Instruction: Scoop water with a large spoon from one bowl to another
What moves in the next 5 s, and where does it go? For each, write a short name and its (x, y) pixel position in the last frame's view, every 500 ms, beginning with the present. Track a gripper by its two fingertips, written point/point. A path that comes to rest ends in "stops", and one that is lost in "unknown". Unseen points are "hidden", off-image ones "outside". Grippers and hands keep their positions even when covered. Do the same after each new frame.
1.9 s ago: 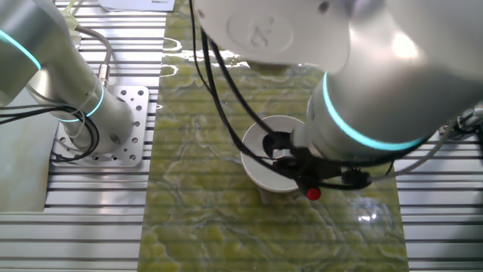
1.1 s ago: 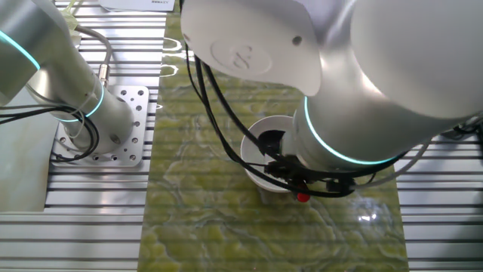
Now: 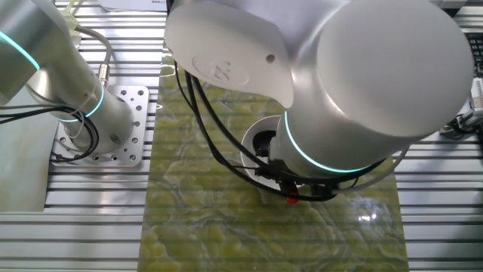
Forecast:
black two-finger gripper: (278, 181)/(291, 183) (277, 182)/(289, 184) (276, 183)/(288, 185) (273, 184)/(286, 185) (271, 185)/(283, 186) (268, 185)/(280, 186) (267, 186)/(279, 187) (266, 187)/(278, 189) stops

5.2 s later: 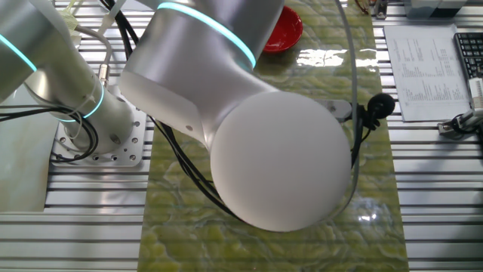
black ladle with red-tipped handle: hidden hidden hidden (275, 197) (268, 190) stops
black two-finger gripper: (266, 191)/(278, 193) (266, 192)/(278, 193) (265, 191)/(281, 193) (257, 190)/(290, 193) (254, 187)/(295, 192) (254, 185)/(297, 190) (262, 177)/(305, 182) (278, 164)/(322, 171) (293, 156)/(336, 163) (307, 150)/(349, 157) (318, 147)/(351, 149)

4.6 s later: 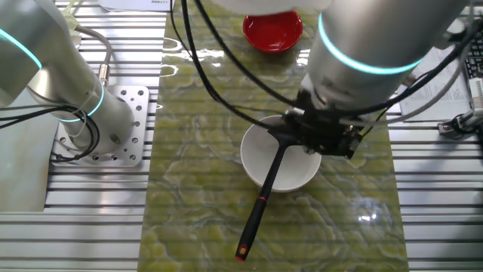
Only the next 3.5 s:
black two-finger gripper: (307, 150)/(349, 157) (321, 146)/(352, 147) (334, 142)/(355, 137) (336, 147)/(354, 143) (339, 141)/(357, 137) (327, 126)/(345, 123) (304, 110)/(322, 109) (306, 111)/(324, 110)

